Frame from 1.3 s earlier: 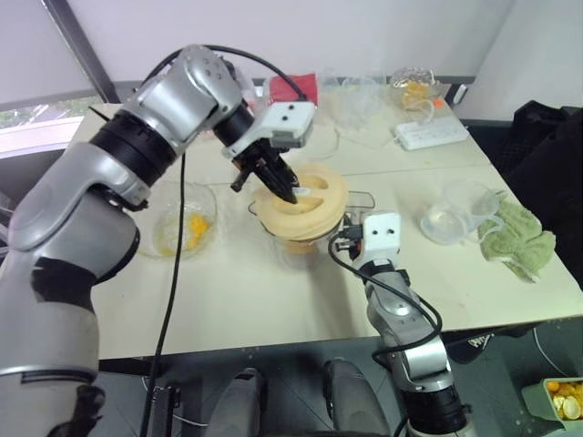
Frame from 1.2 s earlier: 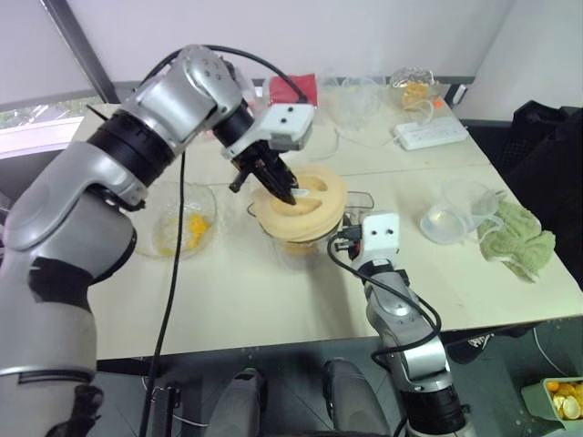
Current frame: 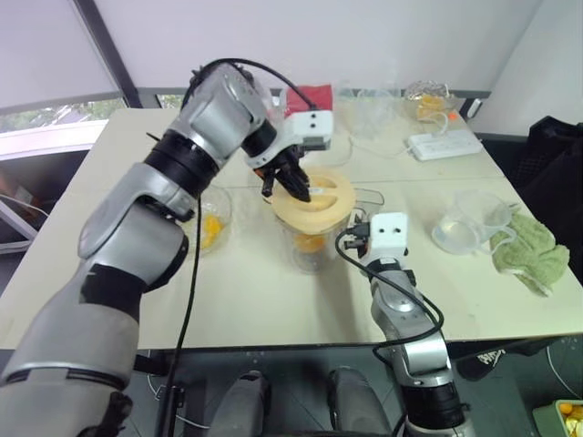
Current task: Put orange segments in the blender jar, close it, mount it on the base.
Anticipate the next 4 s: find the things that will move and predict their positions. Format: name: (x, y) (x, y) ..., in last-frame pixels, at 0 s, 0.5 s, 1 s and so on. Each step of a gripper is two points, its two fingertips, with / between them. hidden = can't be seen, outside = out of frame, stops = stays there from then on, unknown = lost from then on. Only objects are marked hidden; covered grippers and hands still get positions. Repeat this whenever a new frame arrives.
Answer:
pale yellow blender lid: (312, 201) (302, 200) (300, 196) (317, 176) (358, 91) (331, 2) (277, 15) (279, 46) (279, 50)
clear blender jar: (317, 227) (309, 225) (307, 222) (320, 205) (353, 133) (332, 56) (280, 67) (285, 95) (286, 96)
orange segments: (310, 242) (303, 240) (302, 238) (312, 223) (341, 158) (323, 83) (276, 95) (282, 121) (282, 123)
left gripper: (309, 201)/(309, 188) (306, 198)/(303, 181) (310, 169)/(297, 141) (254, 135)/(230, 115) (230, 226)/(204, 208) (255, 217)/(226, 201) (247, 218)/(216, 202) (241, 218)/(210, 201) (240, 218)/(209, 201)
right gripper: (363, 211)/(376, 209) (355, 207)/(368, 204) (354, 202)/(367, 200) (370, 187)/(383, 184) (414, 113)/(427, 111) (397, 33)/(410, 30) (339, 51)/(353, 48) (334, 85)/(353, 83) (322, 112)/(369, 108)

